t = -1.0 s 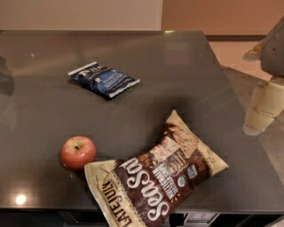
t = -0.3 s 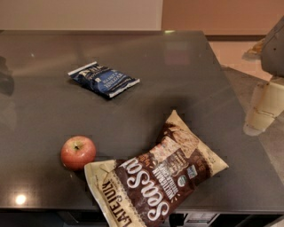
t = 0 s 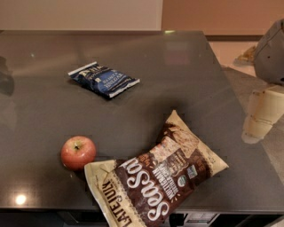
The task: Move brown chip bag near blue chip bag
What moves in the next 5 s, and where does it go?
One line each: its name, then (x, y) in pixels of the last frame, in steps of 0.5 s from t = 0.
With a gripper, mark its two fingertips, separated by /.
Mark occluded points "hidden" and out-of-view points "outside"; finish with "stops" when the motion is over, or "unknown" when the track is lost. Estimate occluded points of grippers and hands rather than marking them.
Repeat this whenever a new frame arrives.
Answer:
brown chip bag: (155, 176) (155, 176) (155, 176) (155, 176) (155, 176) (155, 174) (152, 169) (150, 156) (150, 127) (141, 102) (129, 88)
robot gripper: (234, 63)/(248, 141) (208, 83)/(238, 163) (187, 98)/(224, 179) (168, 111)/(208, 191) (158, 121)/(196, 193) (157, 128)/(186, 185) (163, 132)/(178, 167) (168, 125)/(173, 144) (171, 95)/(175, 112) (164, 73)/(167, 89) (151, 62)/(153, 77)

